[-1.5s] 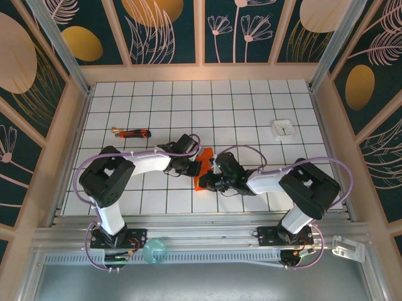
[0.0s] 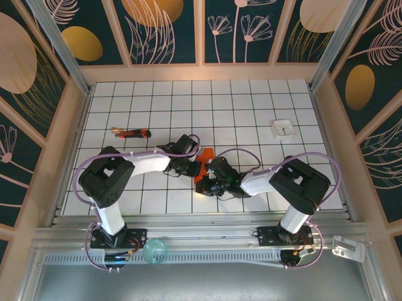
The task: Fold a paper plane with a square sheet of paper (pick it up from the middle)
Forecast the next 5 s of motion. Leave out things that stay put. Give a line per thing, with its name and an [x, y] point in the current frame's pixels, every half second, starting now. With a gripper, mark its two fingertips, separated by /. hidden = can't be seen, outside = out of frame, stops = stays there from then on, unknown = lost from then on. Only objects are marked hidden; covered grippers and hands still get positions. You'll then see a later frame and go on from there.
robot's left gripper: [197, 173]/[197, 173] [197, 173]/[197, 173] [197, 173]/[197, 173] [197, 173]/[197, 173] [197, 173]/[197, 173] [197, 173]/[197, 173] [197, 173]/[197, 173] [197, 173]/[197, 173] [192, 170]/[200, 172] [203, 181]/[203, 181] [201, 185]/[201, 185]
robot's right gripper: [196, 190]/[196, 190] [198, 187]/[198, 187] [197, 183]/[197, 183] [197, 186]/[197, 186] [196, 194]/[196, 194] [206, 172]/[206, 172] [209, 174]/[209, 174] stops

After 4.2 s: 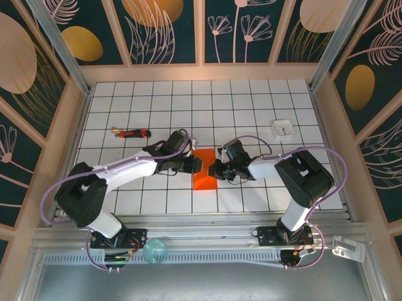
robot's left gripper: [193, 166]/[200, 167] [203, 184]/[203, 184] [200, 186]/[200, 186] [199, 187]/[199, 187] [195, 192]/[196, 192] [200, 183]/[200, 183] [199, 185]/[199, 185] stops
robot's right gripper: [209, 174]/[209, 174] [209, 174]/[209, 174] [209, 174]/[209, 174] [209, 174]/[209, 174] [209, 174]/[209, 174] [209, 174]/[209, 174] [209, 174]/[209, 174] [209, 172]/[209, 172] [201, 178]/[201, 178] [201, 179]/[201, 179] [202, 182]/[202, 182]

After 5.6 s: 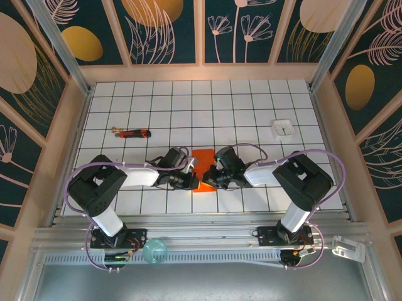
robot's left gripper: [198, 187]/[198, 187] [197, 188]/[198, 188] [197, 187]/[197, 187] [197, 187]/[197, 187] [196, 185]/[201, 184] [199, 172]/[200, 172] [196, 174]/[196, 173] stops
robot's right gripper: [203, 181]/[203, 181] [208, 176]/[208, 176] [211, 173]/[211, 173] [220, 164]/[220, 164] [216, 168]/[216, 168] [218, 175]/[218, 175] [213, 185]/[214, 185] [214, 186]/[217, 187] [212, 187]/[216, 188] [210, 185]/[213, 186] [211, 183]/[211, 183]

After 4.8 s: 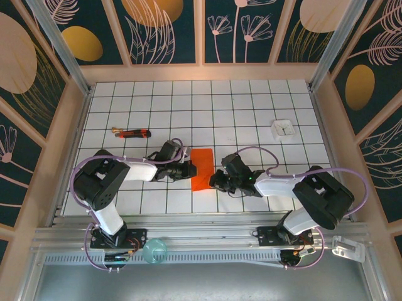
orange sheet of paper: [202, 169] [209, 164] [216, 159] [213, 161] [204, 169] stops
robot's left gripper: [196, 174]/[196, 174] [194, 173]/[200, 172] [180, 140]/[188, 137] [174, 147]/[182, 143] [182, 157]/[188, 153] [193, 162]/[199, 160] stops
robot's right gripper: [210, 183]/[211, 184] [215, 182]/[215, 182] [222, 157]/[222, 157] [207, 183]/[207, 183] [201, 190]/[201, 190] [199, 191]/[200, 190] [197, 191]/[200, 189] [201, 191]/[202, 190] [200, 184]/[201, 183] [204, 179]/[204, 179] [205, 176]/[205, 176]

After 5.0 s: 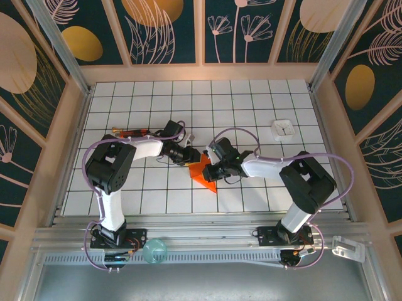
robot's left gripper: [195, 163]/[200, 162] [195, 163]/[200, 162] [195, 163]/[200, 162] [195, 163]/[200, 162] [195, 163]/[200, 162] [195, 163]/[200, 162] [195, 163]/[200, 162] [195, 163]/[200, 162] [194, 163]/[200, 162] [194, 158]/[202, 156] [196, 175]/[196, 175]

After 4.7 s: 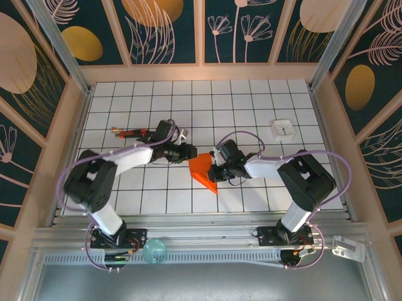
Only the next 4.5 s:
robot's left gripper: [192, 158]/[198, 156] [203, 183]/[203, 183] [213, 185]/[213, 185] [214, 189]/[214, 188] [215, 190]/[215, 189] [197, 158]/[197, 158] [205, 161]/[205, 161] stops

